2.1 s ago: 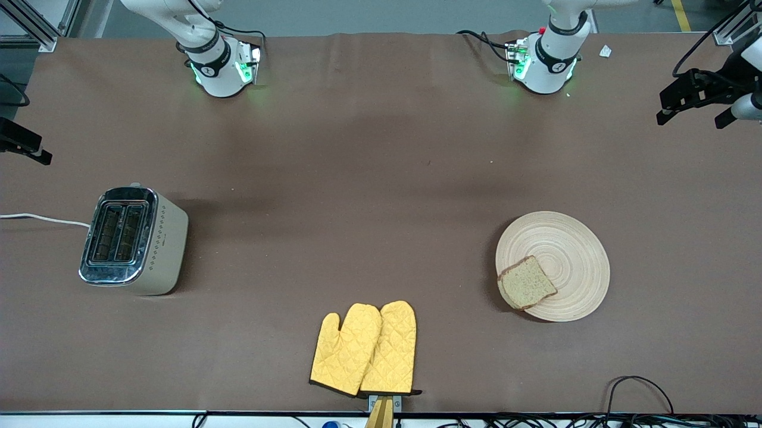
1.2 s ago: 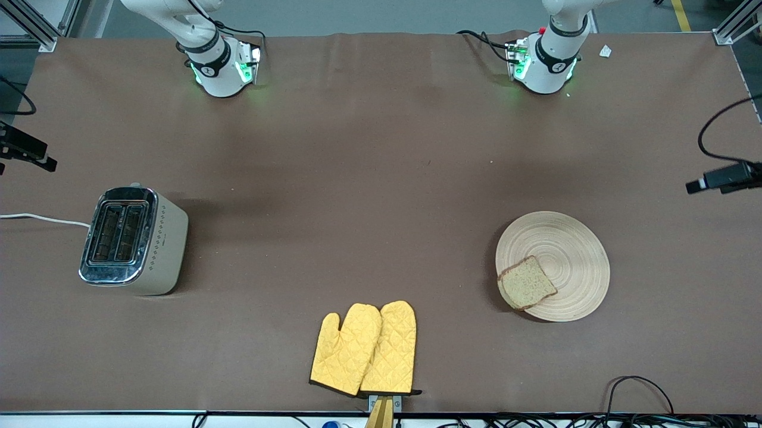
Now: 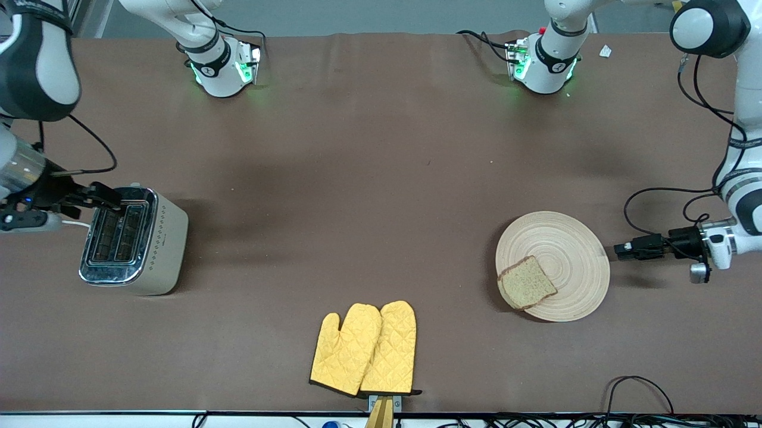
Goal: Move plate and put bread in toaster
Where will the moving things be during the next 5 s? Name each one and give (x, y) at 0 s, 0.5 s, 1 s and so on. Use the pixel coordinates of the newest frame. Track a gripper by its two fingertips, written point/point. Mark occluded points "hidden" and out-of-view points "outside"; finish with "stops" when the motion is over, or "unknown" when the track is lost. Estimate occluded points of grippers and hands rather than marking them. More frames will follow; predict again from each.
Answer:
round wooden plate: (552, 266) (552, 266) (545, 264) (467, 260) (385, 255) (341, 246) stops
slice of bread: (526, 283) (526, 283) (511, 266) (433, 260) (351, 254) (311, 246) stops
robot's left gripper: (615, 251)/(618, 256) (593, 254)/(594, 258) (579, 257)/(579, 258) (524, 258)/(524, 259) (424, 253)/(425, 253) (375, 238)/(377, 239) (373, 240)/(381, 242) (423, 280)/(440, 280) (493, 279)/(520, 281) (562, 225)/(604, 223) (645, 171)/(697, 166)
robot's right gripper: (83, 215)/(124, 213) (134, 216)/(175, 213) (133, 215)/(175, 211) (144, 213)/(186, 208) (164, 223)/(203, 219) (210, 239)/(245, 235) (246, 238)/(279, 232) (273, 243)/(303, 236) (276, 246)/(298, 243) (274, 249)/(291, 247) (277, 249)/(290, 247)

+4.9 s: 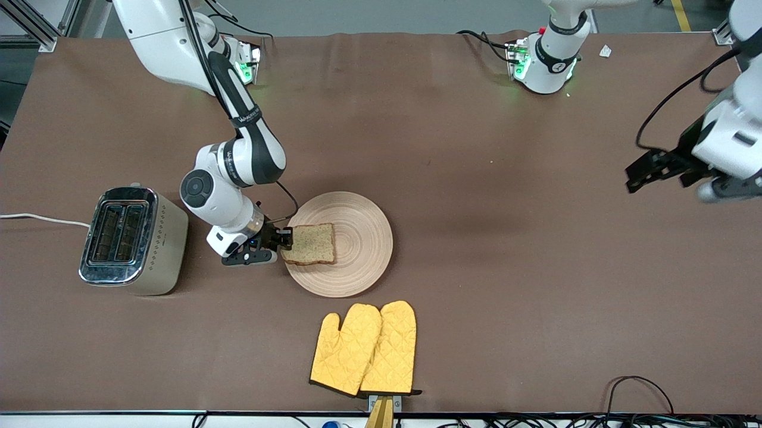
slice of bread: (308, 244) (308, 244) (308, 244) (310, 244) (295, 243) (239, 241) (163, 239) (116, 240) (97, 240) (102, 240) (108, 240)
robot's left gripper: (633, 186)/(683, 181) (666, 146)/(720, 142) (676, 143)/(731, 139) stops
robot's right gripper: (276, 249)/(290, 247) (278, 249)/(289, 247) (280, 248)/(287, 247) (284, 248)/(285, 248) (292, 241)/(293, 241) (216, 233)/(217, 233) (135, 229)/(136, 229) (71, 225)/(73, 225) (56, 225)/(58, 225) (65, 231)/(66, 231) (69, 232)/(70, 232)

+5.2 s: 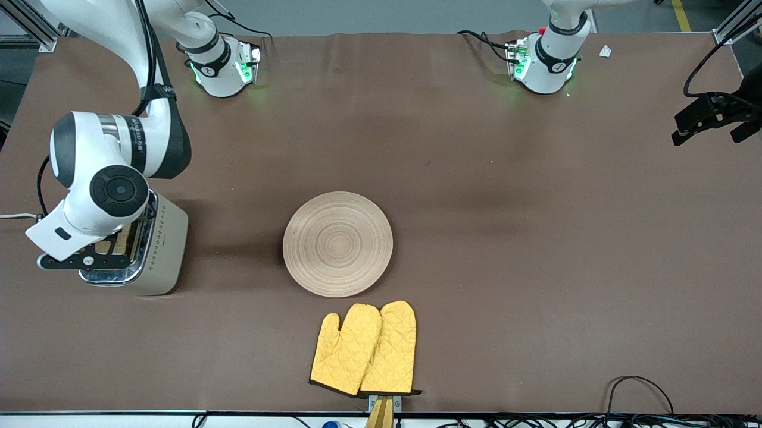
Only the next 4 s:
robot's right gripper: (72, 231)/(73, 231) (67, 224)/(68, 224) (69, 221)/(71, 221) (73, 226)/(75, 226) (86, 229)/(88, 229) (101, 235)/(104, 235) (99, 244)/(130, 245) (53, 232)/(105, 240) (33, 195)/(85, 198)

